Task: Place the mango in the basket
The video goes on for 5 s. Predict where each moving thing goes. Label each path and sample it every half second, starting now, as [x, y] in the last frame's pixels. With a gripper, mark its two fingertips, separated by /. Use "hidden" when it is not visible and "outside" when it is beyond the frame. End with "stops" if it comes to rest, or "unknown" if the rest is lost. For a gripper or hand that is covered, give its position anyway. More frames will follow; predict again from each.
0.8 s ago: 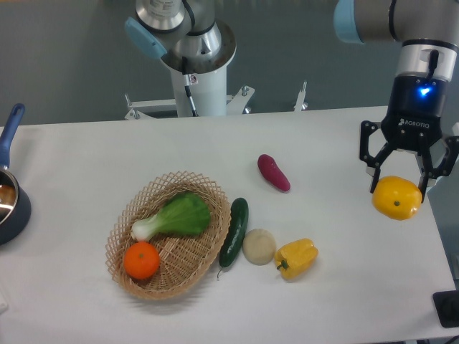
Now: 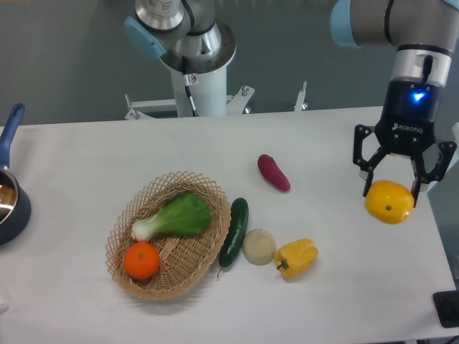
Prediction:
yellow mango: [389, 201] [366, 224] [301, 242] [212, 229] [196, 238] [181, 246] [174, 252] [178, 255] [180, 258] stops
gripper: [405, 201]/[385, 197] [381, 226]/[362, 222] [321, 246]/[304, 244] [230, 227]/[217, 223] [194, 239]/[182, 236] [193, 247]/[181, 244] [196, 252]/[179, 248] [211, 252]/[172, 243] [300, 254]/[252, 248] [422, 187]/[364, 184] [438, 122]/[387, 109]

